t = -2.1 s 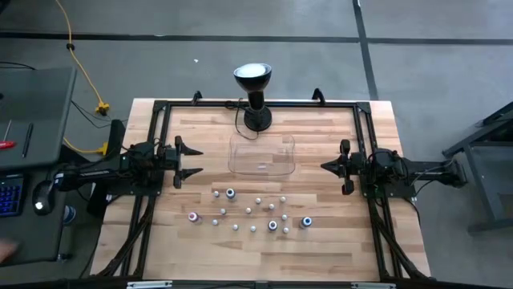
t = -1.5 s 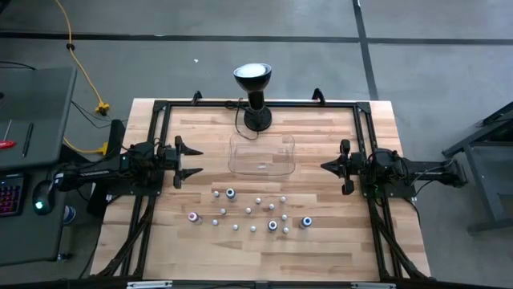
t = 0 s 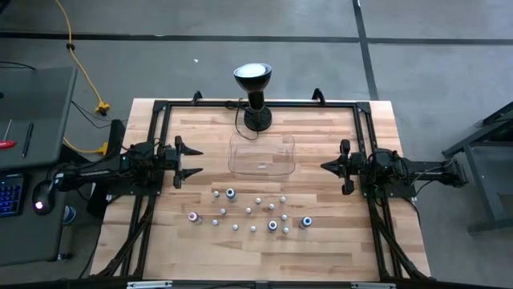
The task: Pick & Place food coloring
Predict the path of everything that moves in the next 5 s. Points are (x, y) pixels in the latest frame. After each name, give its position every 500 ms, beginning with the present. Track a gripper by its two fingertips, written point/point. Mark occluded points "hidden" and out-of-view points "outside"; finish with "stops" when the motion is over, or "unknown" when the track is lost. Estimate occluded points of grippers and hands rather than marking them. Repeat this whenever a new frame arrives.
robot's right gripper: (320, 166)/(320, 166) (320, 166)/(320, 166) (320, 166)/(320, 166) (320, 156)/(320, 156) (308, 153)/(308, 153) (312, 161)/(312, 161) (313, 176)/(313, 176) (307, 184)/(307, 184) (300, 200)/(302, 197) (283, 201)/(285, 197) (283, 199)/(289, 191)

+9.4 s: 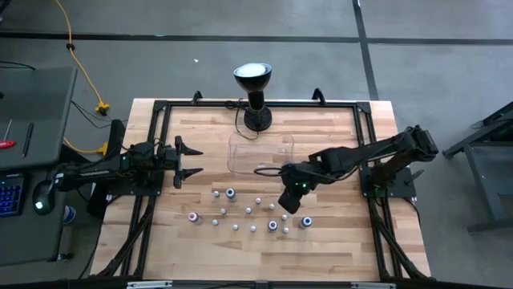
robot's right gripper: (284, 196)/(286, 194) (283, 176)/(284, 174) (280, 156)/(282, 154) (274, 158)/(276, 156) (277, 155)/(279, 154) (278, 152)/(280, 151) stops

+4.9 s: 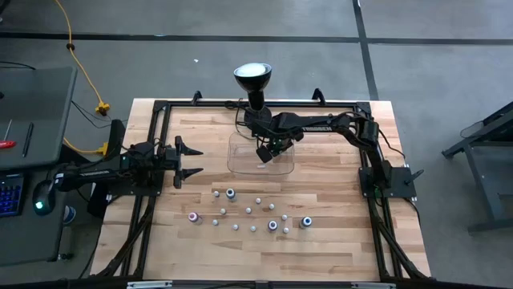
robot's right gripper: (277, 152)/(281, 149) (277, 152)/(281, 149) (279, 149)/(284, 146) (279, 147)/(283, 143) (282, 155)/(286, 148) (295, 192)/(298, 177) (293, 221)/(292, 206) (285, 223)/(285, 209) stops

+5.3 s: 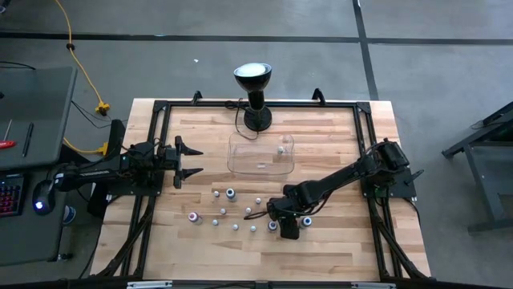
robot's right gripper: (284, 223)/(285, 213) (284, 222)/(285, 214) (284, 220)/(284, 216) (284, 219)/(284, 217) (283, 212)/(283, 210) (278, 194)/(279, 192) (267, 183)/(268, 181) (258, 177)/(259, 175) (258, 157)/(260, 156) (271, 157)/(272, 156) (277, 159)/(278, 158)

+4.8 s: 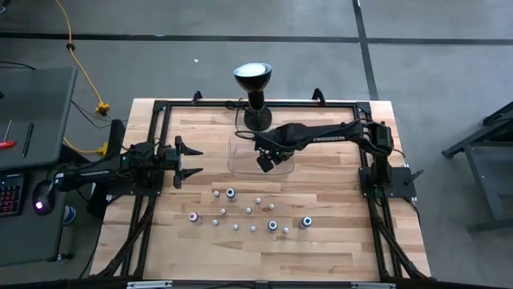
robot's right gripper: (277, 159)/(279, 158) (279, 159)/(281, 158) (280, 158)/(282, 156) (280, 158)/(283, 156) (280, 158)/(283, 156) (279, 157)/(282, 155) (279, 152)/(282, 150) (287, 166)/(289, 162) (291, 205)/(292, 196) (291, 232)/(288, 221) (289, 234)/(285, 223)

